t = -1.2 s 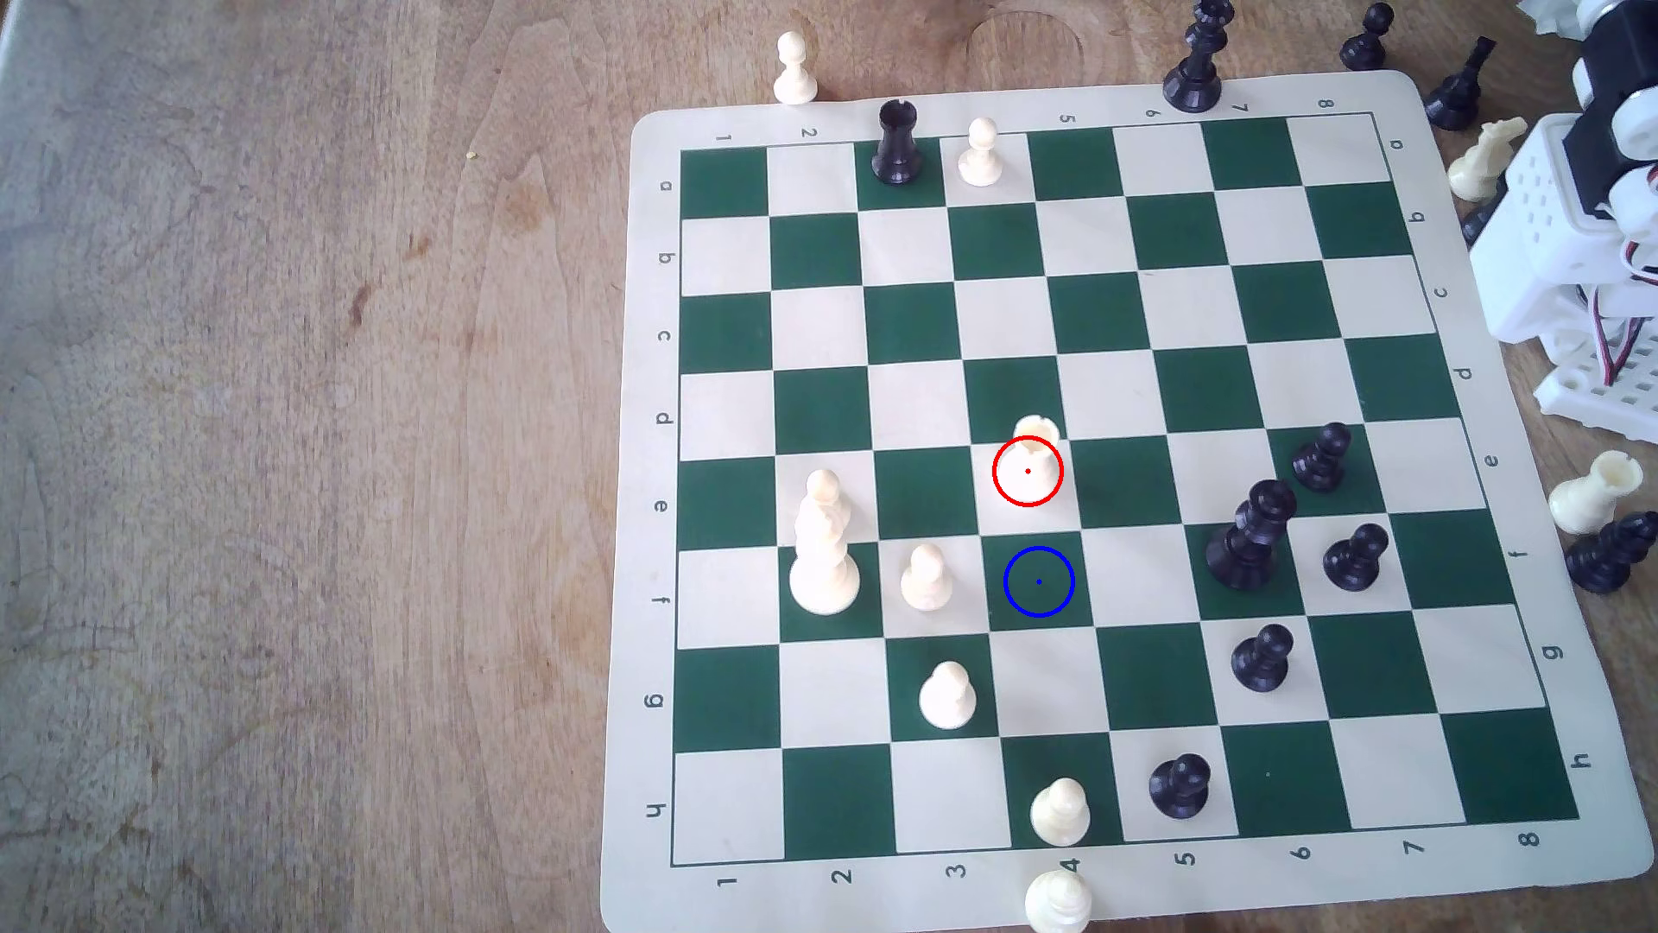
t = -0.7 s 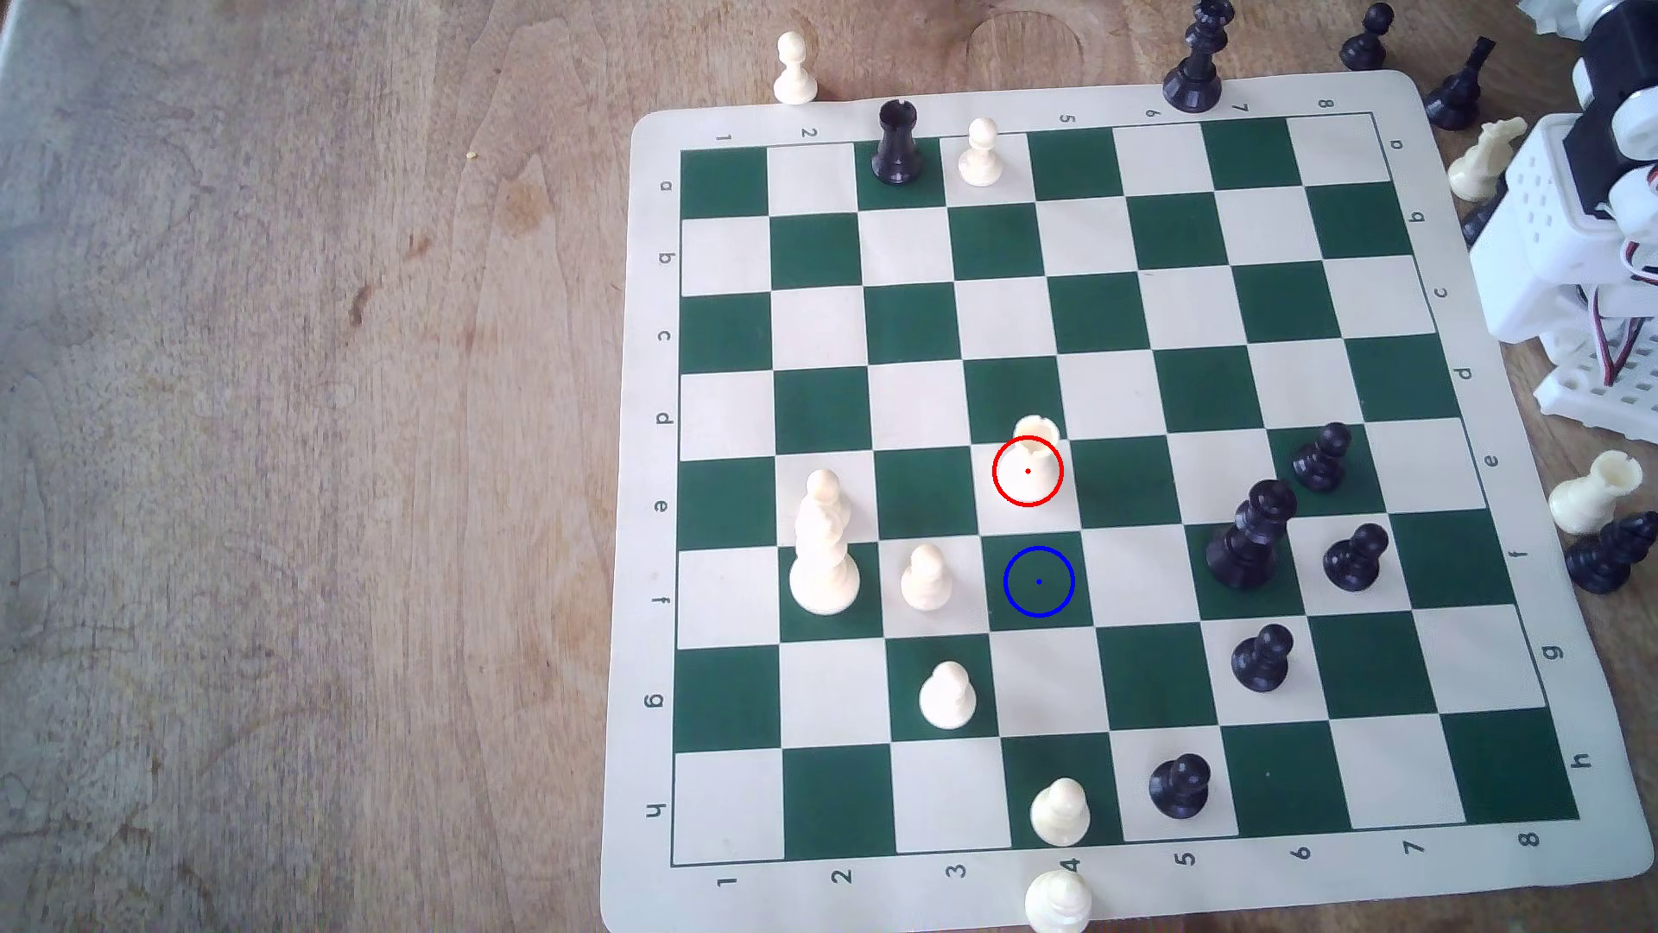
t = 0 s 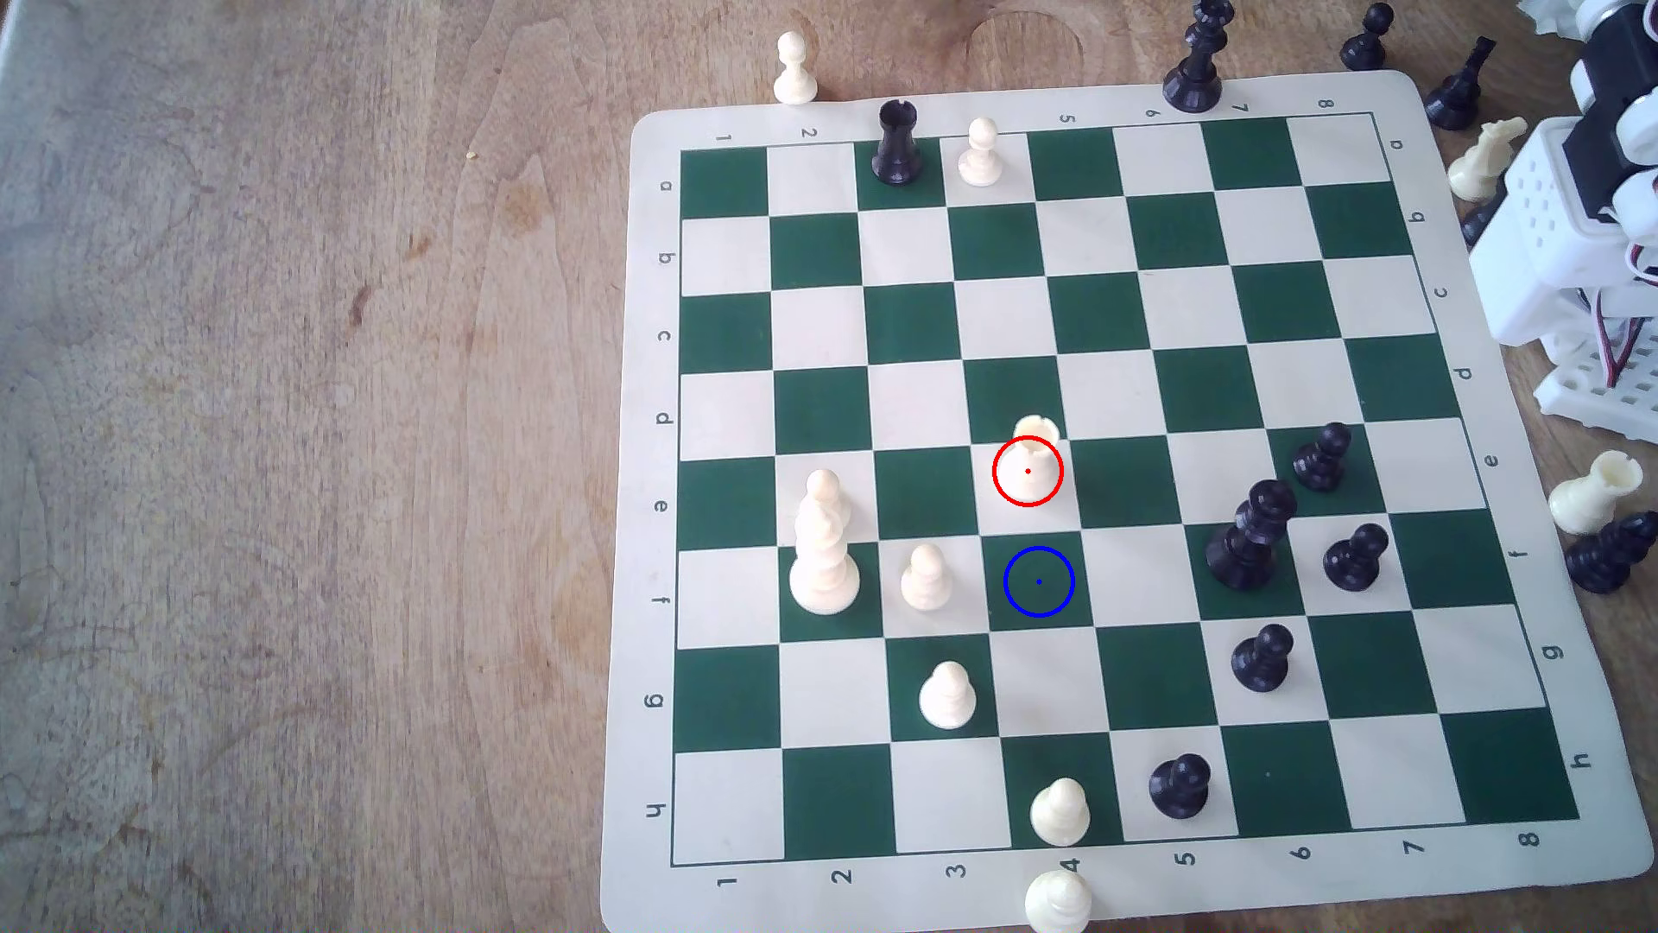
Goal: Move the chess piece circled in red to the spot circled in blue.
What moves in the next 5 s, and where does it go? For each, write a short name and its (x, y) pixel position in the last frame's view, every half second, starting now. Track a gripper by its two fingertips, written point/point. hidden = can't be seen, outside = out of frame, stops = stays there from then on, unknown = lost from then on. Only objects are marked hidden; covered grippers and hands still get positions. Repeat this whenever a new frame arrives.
white rook: (1034, 459) (1034, 459) (1034, 459) (1034, 459) (1034, 459) (1034, 459) (1034, 459) (1034, 459) (1036, 470) (1042, 499) (1048, 527)
gripper: outside (1145, 77)/(1144, 68) (1003, 213)/(997, 186) (1020, 334)/(1014, 292) (1023, 376)/(1021, 321) (1035, 441)/(1029, 384) (1039, 469)/(1033, 415) (1037, 472)/(1031, 424) (1033, 478)/(1030, 444) (1038, 474)/(1036, 459) (1070, 476)/(1065, 459)

